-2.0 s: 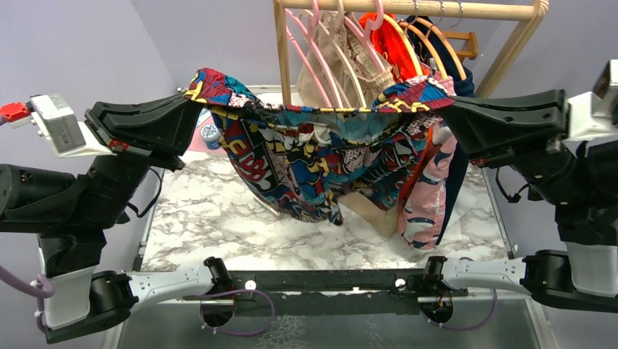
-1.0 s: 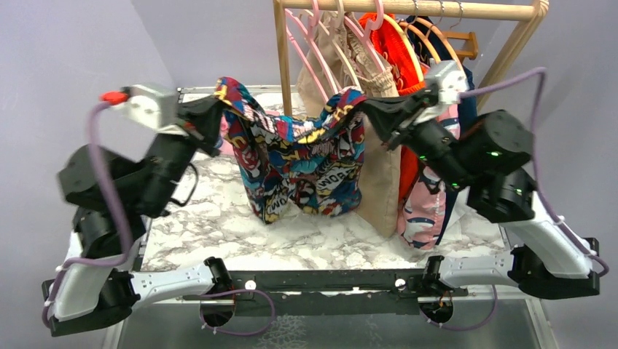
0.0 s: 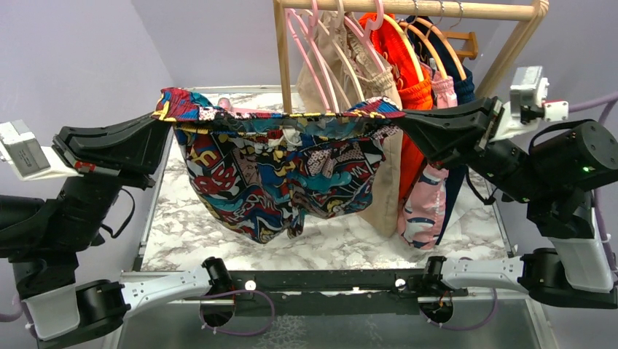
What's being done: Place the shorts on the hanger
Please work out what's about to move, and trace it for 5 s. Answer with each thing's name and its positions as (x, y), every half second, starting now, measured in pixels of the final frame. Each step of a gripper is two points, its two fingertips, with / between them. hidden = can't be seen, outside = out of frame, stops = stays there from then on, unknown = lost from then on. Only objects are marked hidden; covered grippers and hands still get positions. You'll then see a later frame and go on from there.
colorful comic-print shorts: (280, 164) (301, 214) (301, 218) (301, 221) stops
robot's left gripper: (169, 107)/(170, 107) (253, 141)/(253, 142) (251, 148)/(252, 148) (264, 190)/(264, 190) (256, 198)/(256, 198) (256, 186)/(256, 186) (254, 202)/(254, 202) (260, 204)/(260, 204) (264, 204)/(270, 203) stops
robot's right gripper: (392, 110)/(393, 110) (338, 147)/(338, 147) (353, 144)/(353, 144) (357, 183)/(358, 183) (357, 196)/(357, 196) (356, 198)/(356, 198) (355, 208)/(355, 208) (356, 217)/(356, 217) (354, 219)/(356, 219) (348, 218)/(358, 216) (339, 220)/(347, 214)

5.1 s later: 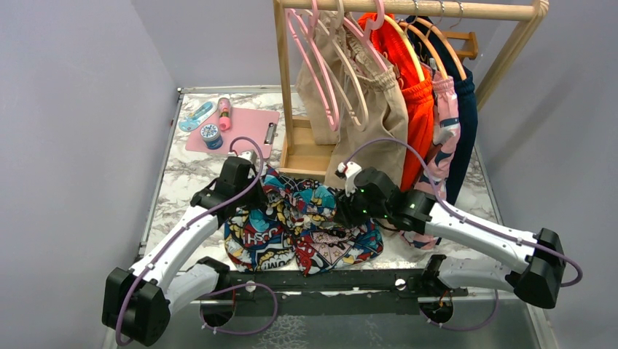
robot's left gripper: (267, 200)/(268, 200) (263, 191)/(263, 191) (262, 191)/(262, 191) (262, 191)/(262, 191) (265, 193)/(265, 193) (264, 199)/(268, 199) (257, 188)/(274, 187) (255, 190)/(272, 189) (240, 188)/(259, 186) stops
robot's right gripper: (335, 218)/(342, 213) (326, 217)/(338, 207) (336, 219)/(349, 209) (342, 215)/(348, 211) (349, 197)/(350, 196) (346, 200)/(355, 197) (335, 213)/(341, 208) (331, 233)/(336, 228) (345, 202)/(351, 193) (344, 102)/(359, 95) (351, 62)/(367, 59)

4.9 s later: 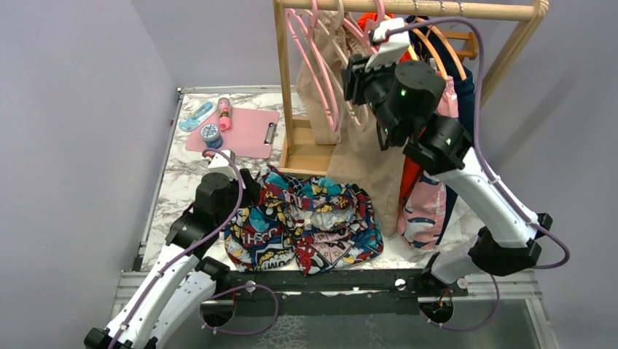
beige plastic hanger: (341, 64) (340, 64) (339, 65) (336, 68) (334, 72) (335, 72) (337, 71) (345, 67) (354, 90) (356, 131) (358, 170)
robot's right gripper: (343, 68)/(359, 64) (344, 74)/(358, 71) (342, 80)/(351, 78) (341, 82)/(344, 81) (339, 81)/(341, 80) (341, 77)/(343, 77) (343, 77)/(345, 77) (350, 83)/(352, 82) (364, 104)/(366, 103) (379, 148)/(380, 147) (387, 184)/(389, 183)

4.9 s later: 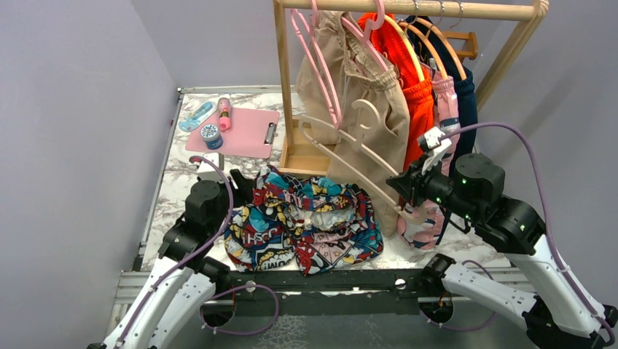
beige plastic hanger: (359, 163) (354, 199) (329, 224) (324, 222) (320, 220) (316, 218) (315, 216) (317, 217) (319, 217) (321, 218) (324, 213)
robot's left gripper: (233, 181)/(251, 180) (231, 182)/(250, 180) (223, 180)/(243, 177) (214, 141)/(240, 147) (262, 171)/(277, 199) (286, 187)/(292, 216) (295, 198)/(298, 225) (290, 197)/(293, 221) (284, 199)/(287, 218) (286, 203)/(287, 214) (287, 208)/(288, 213)
robot's right gripper: (387, 178)/(388, 178) (380, 205)/(381, 204) (363, 225)/(363, 224) (352, 212)/(352, 210) (361, 220)/(361, 218) (356, 227)/(357, 225) (352, 223)/(352, 221) (355, 222)/(355, 220) (360, 225)/(360, 223) stops

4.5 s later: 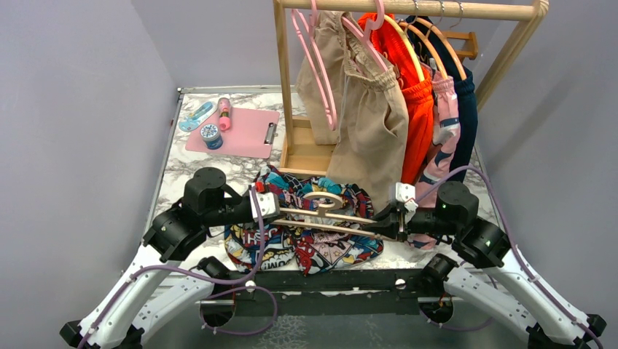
beige plastic hanger: (321, 218) (324, 213) (327, 208) (328, 207) (328, 212) (334, 213) (342, 209) (345, 206) (345, 206) (344, 209) (351, 211)
robot's left gripper: (286, 203)/(287, 214) (287, 208)/(288, 213) (288, 209)/(288, 212) (289, 211)/(289, 213) (290, 218)/(291, 220) (293, 223)/(293, 226) (300, 217)/(300, 219) (302, 211)/(302, 214) (302, 211)/(302, 213) (300, 199)/(301, 218) (257, 176)/(282, 198)
robot's right gripper: (361, 226)/(362, 224) (363, 225)/(363, 223) (359, 225)/(367, 193) (369, 222)/(378, 190) (367, 226)/(371, 193) (346, 217)/(345, 189) (340, 216)/(336, 193) (333, 211)/(331, 196) (330, 207)/(329, 198) (330, 201)/(330, 200) (344, 194)/(345, 193)

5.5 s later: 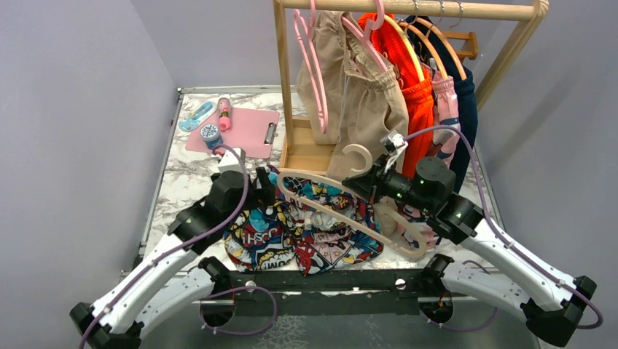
beige plastic hanger: (353, 206) (362, 209) (362, 213) (360, 216) (357, 218) (354, 221) (355, 217) (356, 213) stops
robot's left gripper: (244, 189)/(274, 186) (249, 201)/(275, 197) (256, 202)/(269, 201) (252, 199)/(265, 197) (255, 199)/(270, 198) (256, 203)/(271, 203) (250, 198)/(273, 199) (248, 199)/(270, 200) (255, 184)/(271, 187) (259, 181)/(276, 187) (262, 183)/(278, 191)
robot's right gripper: (344, 180)/(344, 180) (351, 184)/(351, 184) (348, 193)/(348, 192) (343, 196)/(343, 196) (336, 207)/(337, 206) (336, 204)/(336, 203) (337, 201)/(338, 201) (340, 188)/(341, 188) stops

